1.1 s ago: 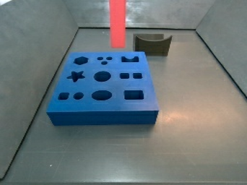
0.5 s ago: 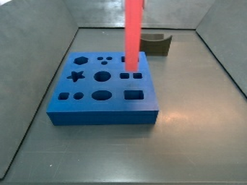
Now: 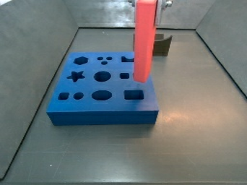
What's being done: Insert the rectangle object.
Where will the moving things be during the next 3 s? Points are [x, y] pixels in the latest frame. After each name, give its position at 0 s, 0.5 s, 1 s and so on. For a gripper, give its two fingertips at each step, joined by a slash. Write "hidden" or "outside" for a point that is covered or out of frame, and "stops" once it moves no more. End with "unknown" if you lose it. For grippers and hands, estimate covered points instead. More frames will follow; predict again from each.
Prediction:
red rectangular peg: [145, 41] [142, 47] [139, 56] [138, 63] [136, 64] [135, 71] [133, 77]
gripper: [158, 22]/[137, 19] [155, 32]/[138, 26] [150, 47]/[138, 38] [145, 54]/[140, 43] [142, 54]/[140, 43] [141, 59]/[139, 48] [138, 73]/[136, 61]

